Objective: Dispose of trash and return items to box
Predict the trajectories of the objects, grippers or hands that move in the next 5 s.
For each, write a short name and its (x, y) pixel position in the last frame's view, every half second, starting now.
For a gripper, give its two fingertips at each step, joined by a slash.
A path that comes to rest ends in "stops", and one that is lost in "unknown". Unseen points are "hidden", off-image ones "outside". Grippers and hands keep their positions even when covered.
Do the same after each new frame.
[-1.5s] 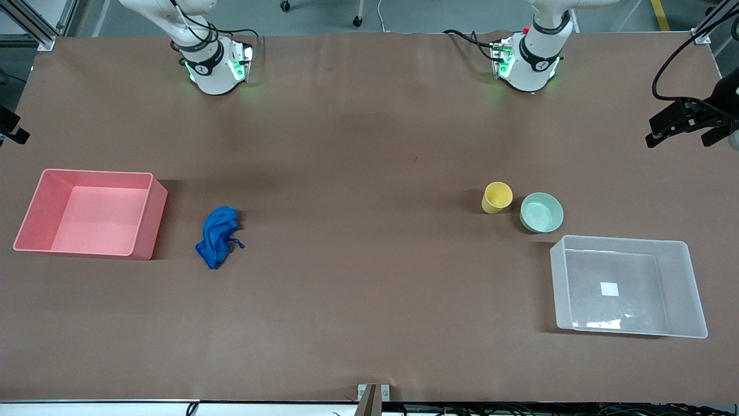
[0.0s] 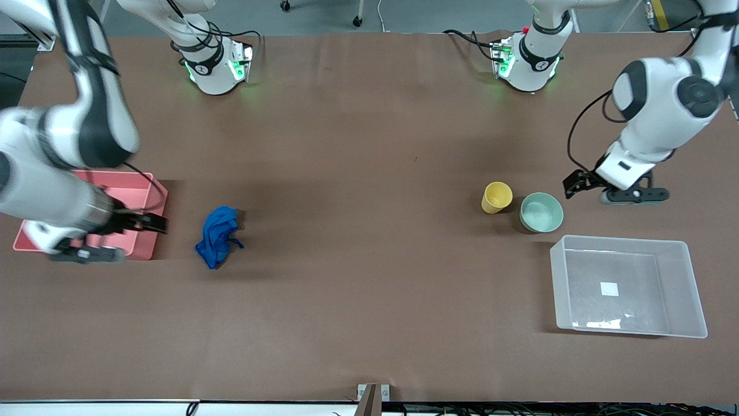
blue cloth: (218, 237) (218, 237) (218, 236) (218, 236) (199, 228) (134, 216) (66, 207) (97, 211) (120, 214) stops
green bowl: (542, 213) (540, 213) (539, 213) (538, 214) (571, 205) (599, 238) (609, 280) (599, 275) (591, 272) stops
robot's left gripper: (569, 196)/(603, 195) (546, 213)/(576, 212) (543, 219)/(562, 218) (553, 217)/(555, 217) (582, 197)/(583, 197) (624, 255)/(625, 255) (622, 282)/(624, 282) (610, 274)/(612, 274) (616, 278)/(635, 277) (629, 239)/(666, 242) (566, 194)/(602, 199)
robot's right gripper: (124, 229)/(162, 229) (182, 249)/(213, 247) (191, 243)/(220, 241) (205, 242)/(216, 241) (197, 238)/(202, 238) (78, 216)/(84, 216) (49, 215)/(54, 215) (94, 216)/(99, 216) (80, 210)/(108, 211) (47, 197)/(86, 205) outside/(32, 128)

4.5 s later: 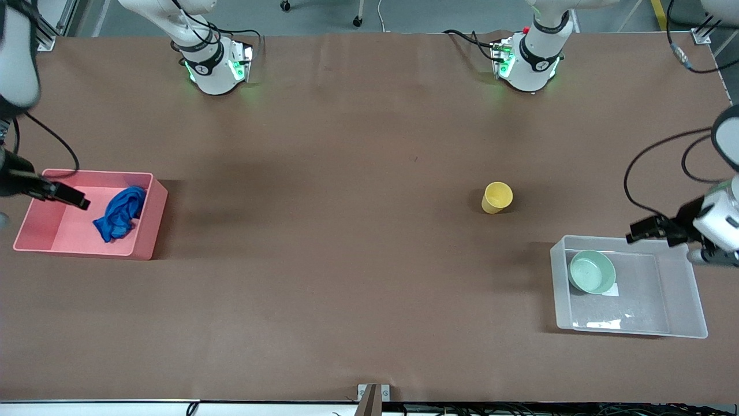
yellow cup: (497, 198) (497, 198) (497, 198) (497, 197) (504, 200) (562, 232) (597, 256) (604, 268) (597, 267) stops
robot's left gripper: (629, 242)/(667, 245) (569, 195)/(605, 200) (514, 190)/(545, 195) (498, 195)/(517, 200) (507, 202)/(508, 202) (555, 228)/(556, 228) (618, 271)/(619, 271) (613, 270)/(615, 270) (605, 270)/(620, 272) (634, 259)/(673, 264) (631, 185)/(677, 186)
robot's right gripper: (48, 198)/(86, 206) outside/(34, 129) outside/(31, 132) outside/(34, 135) outside/(31, 140) stops

